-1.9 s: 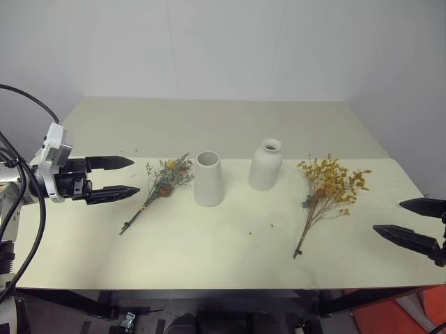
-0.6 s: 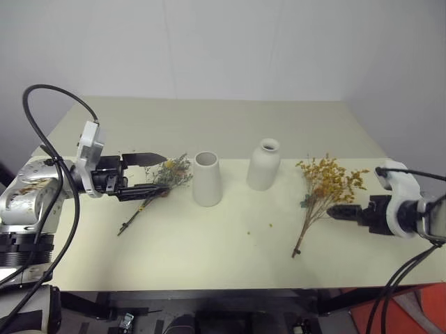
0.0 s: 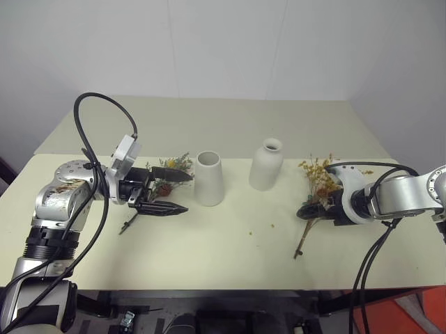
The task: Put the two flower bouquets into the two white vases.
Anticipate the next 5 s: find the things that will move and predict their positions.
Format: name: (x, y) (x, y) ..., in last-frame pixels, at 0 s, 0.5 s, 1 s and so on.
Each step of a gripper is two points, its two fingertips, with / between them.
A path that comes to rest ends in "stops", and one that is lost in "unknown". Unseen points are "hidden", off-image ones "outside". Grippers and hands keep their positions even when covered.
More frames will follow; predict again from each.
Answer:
yellow dried flower bouquet: (328, 196) (328, 196) (321, 193) (323, 190) (322, 179) (359, 131) (377, 70) (356, 47) (329, 53) (301, 58) (294, 73)
left gripper: (194, 178)/(189, 209) (203, 182)/(197, 215) (221, 182)/(214, 215) (219, 182)/(212, 216) (217, 182)/(211, 215) (216, 181)/(210, 215) (213, 173)/(208, 205) (209, 167)/(207, 197) (207, 165)/(207, 194) (204, 163)/(208, 190) (204, 161)/(207, 189)
right gripper: (302, 208)/(296, 214) (307, 214)/(300, 223) (291, 212)/(280, 218) (286, 210)/(282, 214) (295, 196)/(292, 199) (326, 157)/(323, 160) (330, 116)/(327, 119) (306, 104)/(303, 107) (288, 110)/(285, 113) (270, 116)/(267, 118) (277, 112)/(265, 114)

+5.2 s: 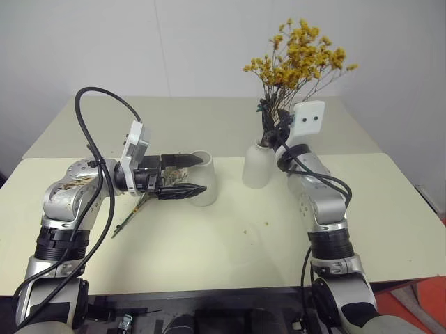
yellow dried flower bouquet: (290, 81) (289, 110) (281, 112) (272, 111) (268, 110) (268, 110) (270, 109) (274, 109) (275, 110) stops
left gripper: (204, 161)/(207, 189) (205, 161)/(208, 189) (190, 163)/(196, 189) (172, 164)/(181, 190) (146, 166)/(157, 189) (128, 185)/(142, 200) (122, 202)/(133, 212) (130, 206)/(141, 218) (130, 210)/(140, 220) (133, 210)/(140, 218) (137, 210)/(141, 214)
right gripper: (280, 110)/(263, 113) (279, 126)/(259, 128) (285, 133)/(262, 142) (293, 141)/(268, 155) (288, 157)/(267, 173) (269, 182)/(254, 198) (263, 189)/(247, 207) (249, 192)/(235, 218) stops

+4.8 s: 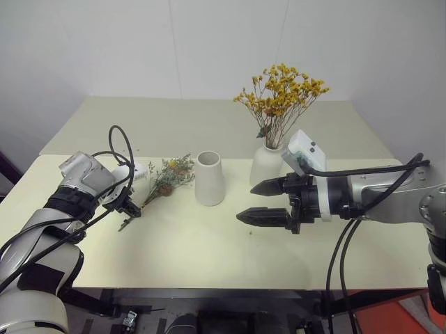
green bouquet with pine cone: (162, 186) (163, 188) (164, 185) (160, 143) (156, 75) (176, 47) (190, 53) (195, 70) (200, 99) (204, 128) (203, 135)
left gripper: (136, 211)/(140, 216) (139, 208)/(142, 212) (141, 205)/(144, 209) (139, 170)/(141, 173) (146, 123)/(148, 125) (184, 104)/(185, 106) (200, 116)/(201, 119) (203, 126)/(205, 130) (196, 134)/(199, 143) (189, 142)/(193, 156) (181, 148)/(185, 163)
right gripper: (249, 191)/(236, 216) (249, 191)/(235, 215) (249, 190)/(236, 214) (251, 188)/(236, 212) (254, 184)/(238, 207) (255, 173)/(238, 196) (259, 167)/(240, 188) (261, 165)/(241, 186) (262, 166)/(241, 186) (263, 166)/(242, 186) (285, 168)/(263, 189)

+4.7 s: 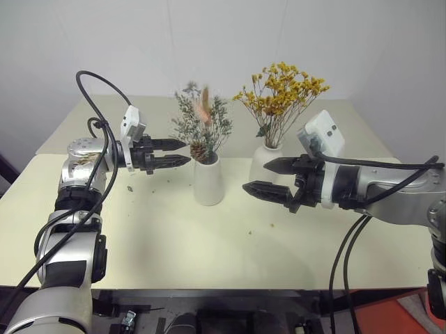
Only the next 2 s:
left gripper: (187, 145)/(192, 159) (177, 150)/(181, 166) (166, 155)/(171, 172) (158, 160)/(162, 178) (156, 164)/(160, 182)
right gripper: (263, 166)/(242, 186) (301, 169)/(277, 191) (338, 173)/(313, 195) (370, 175)/(343, 197) (379, 168)/(350, 189)

